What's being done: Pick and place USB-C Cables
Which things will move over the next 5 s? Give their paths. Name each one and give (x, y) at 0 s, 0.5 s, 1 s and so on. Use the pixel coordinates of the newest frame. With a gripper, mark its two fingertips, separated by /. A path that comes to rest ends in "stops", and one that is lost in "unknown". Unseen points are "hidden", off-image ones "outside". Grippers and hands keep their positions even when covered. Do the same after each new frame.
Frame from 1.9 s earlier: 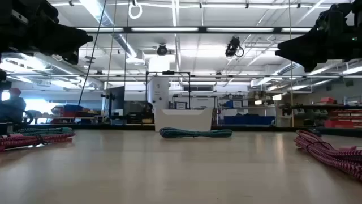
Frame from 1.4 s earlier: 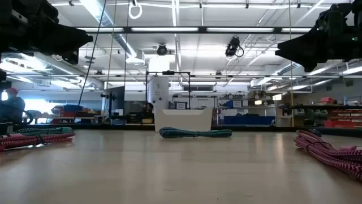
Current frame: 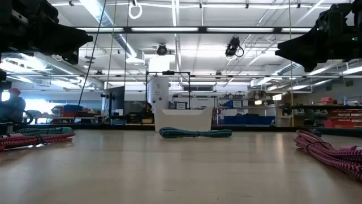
robot's left gripper: (92, 39)/(88, 35) (92, 39)/(88, 35) (93, 44)/(90, 40) (95, 44)/(92, 40) (95, 43)/(92, 40) (95, 35)/(92, 31) (94, 32)/(91, 28) (94, 32)/(91, 27) (94, 32)/(91, 27) (94, 31)/(91, 26) (94, 28)/(91, 23)
robot's right gripper: (276, 49)/(275, 54) (276, 49)/(275, 54) (276, 45)/(275, 49) outside/(281, 7) outside outside/(215, 6) outside/(211, 9) outside (212, 15)/(213, 25) (215, 21)/(216, 30) (215, 19)/(217, 28)

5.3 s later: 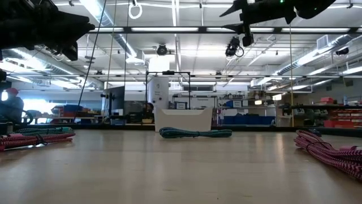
teal braided cable bundle: (195, 133) (195, 133) (195, 133) (195, 133) (195, 133) (195, 133) (190, 117) (184, 96) (179, 85) (178, 103) hidden
robot's right gripper: (219, 17)/(220, 26) (214, 18)/(216, 27) (189, 40)/(190, 52) (171, 55)/(171, 62) (185, 111)/(182, 114) (199, 139)/(194, 138) (196, 124)/(196, 124) (174, 44)/(175, 44) (176, 89)/(177, 89) (178, 113)/(179, 113) (178, 115)/(179, 115)

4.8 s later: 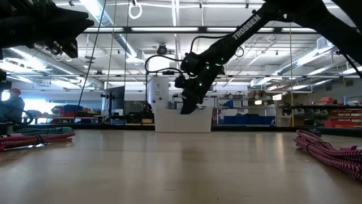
dark blue cable bundle: (313, 133) (313, 133) (313, 133) (313, 133) (313, 133) (313, 133) (313, 133) (306, 124) (253, 101) (200, 78) (175, 93)
robot's right gripper: (180, 118)/(180, 118) (169, 77)/(171, 78) (197, 28)/(197, 30) (275, 72)/(276, 72) (323, 122)/(332, 122) (307, 132)/(324, 133) (313, 138)/(321, 138) (302, 127)/(303, 127) (222, 68)/(222, 68) (185, 55)/(185, 55) (176, 96)/(177, 96)

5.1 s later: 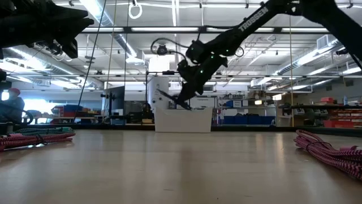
grey cable bundle: hidden hidden hidden hidden hidden hidden hidden hidden (333, 115) (294, 88) hidden
robot's left gripper: (93, 21)/(90, 15) (93, 21)/(90, 15) (93, 21)/(90, 15) (93, 21)/(90, 15) (93, 21)/(90, 15) (93, 21)/(90, 16) (93, 22)/(90, 16) (93, 22)/(90, 16) (95, 26)/(93, 20) stops
robot's right gripper: (177, 103)/(177, 103) (182, 122)/(183, 122) (181, 113)/(182, 112) (176, 63)/(179, 65) (201, 57)/(202, 60) (313, 79)/(319, 85) outside outside outside (232, 61)/(232, 61) (181, 78)/(181, 78)

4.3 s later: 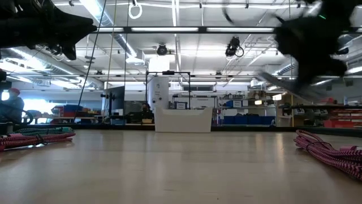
dark blue cable bundle: hidden hidden hidden hidden hidden hidden hidden hidden hidden (297, 98) (227, 99)
robot's left gripper: (96, 28)/(94, 23) (96, 28)/(94, 22) (96, 28)/(94, 22) (96, 28)/(94, 22) (96, 28)/(94, 22) (96, 28)/(94, 22) (97, 30)/(95, 25) (98, 36)/(97, 32) (99, 42)/(98, 38) stops
robot's right gripper: (294, 91)/(294, 91) (195, 63)/(195, 63) (182, 105)/(182, 104) (192, 121)/(192, 119) (177, 72)/(180, 74) (237, 62)/(241, 66) outside outside outside (228, 69)/(228, 69) (174, 69)/(174, 69)

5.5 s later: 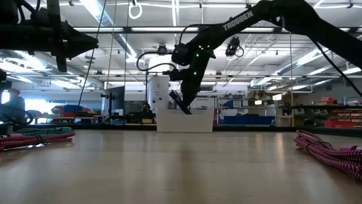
pink braided cable bundle: (332, 154) (332, 154) (332, 154) (332, 154) (324, 153) (276, 132) (190, 53) (180, 101) hidden hidden hidden
robot's right gripper: (183, 110)/(183, 109) (181, 103)/(183, 101) (188, 49)/(189, 52) outside/(278, 19) outside/(307, 136) (310, 149)/(309, 149) (191, 56)/(191, 56) (179, 102)/(180, 102) (189, 125)/(190, 125) (178, 89)/(180, 91) (185, 56)/(187, 58)

